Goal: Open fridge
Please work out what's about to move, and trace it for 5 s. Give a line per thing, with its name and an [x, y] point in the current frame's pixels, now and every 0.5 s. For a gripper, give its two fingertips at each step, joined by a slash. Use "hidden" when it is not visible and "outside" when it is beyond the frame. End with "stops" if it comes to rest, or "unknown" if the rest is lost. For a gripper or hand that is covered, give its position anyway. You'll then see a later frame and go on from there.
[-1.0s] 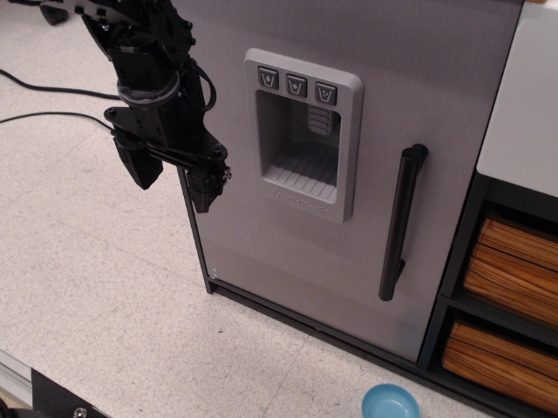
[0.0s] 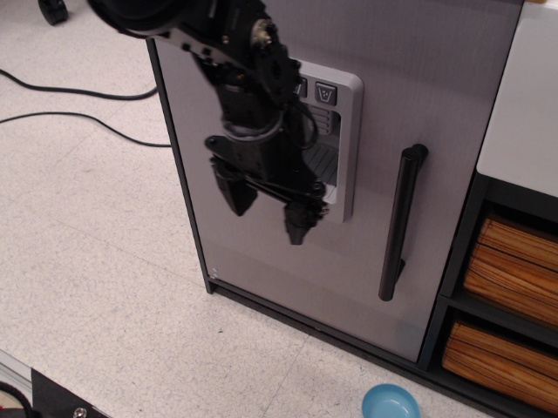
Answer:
gray toy fridge door with black handle: [326, 157] [326, 157] [326, 157] [326, 157] [326, 157] [311, 173] [290, 192] [257, 199] [223, 207] stops
black robot gripper: [240, 215]/[296, 244] [310, 190]/[370, 216] [365, 167]/[431, 189] [379, 171]/[429, 187] [391, 178]/[418, 186] [352, 208]/[377, 219] [298, 246]/[320, 259] [212, 293]/[251, 328] [126, 340]/[181, 396] [195, 385]/[255, 416] [305, 386]/[373, 416]

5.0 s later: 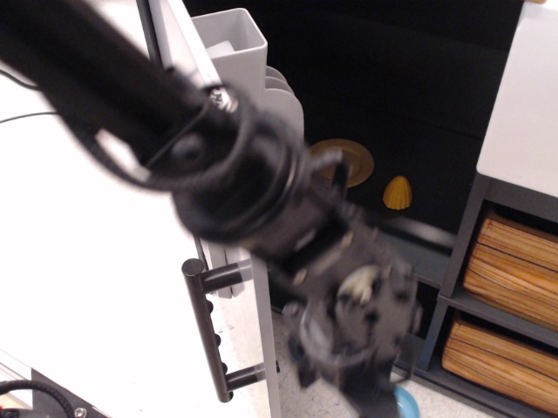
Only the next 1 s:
gray toy fridge door with black handle: [224, 207] [222, 208] [212, 209]
black robot gripper: [305, 386]/[373, 416] [313, 319]/[374, 370] [263, 270]/[324, 306]

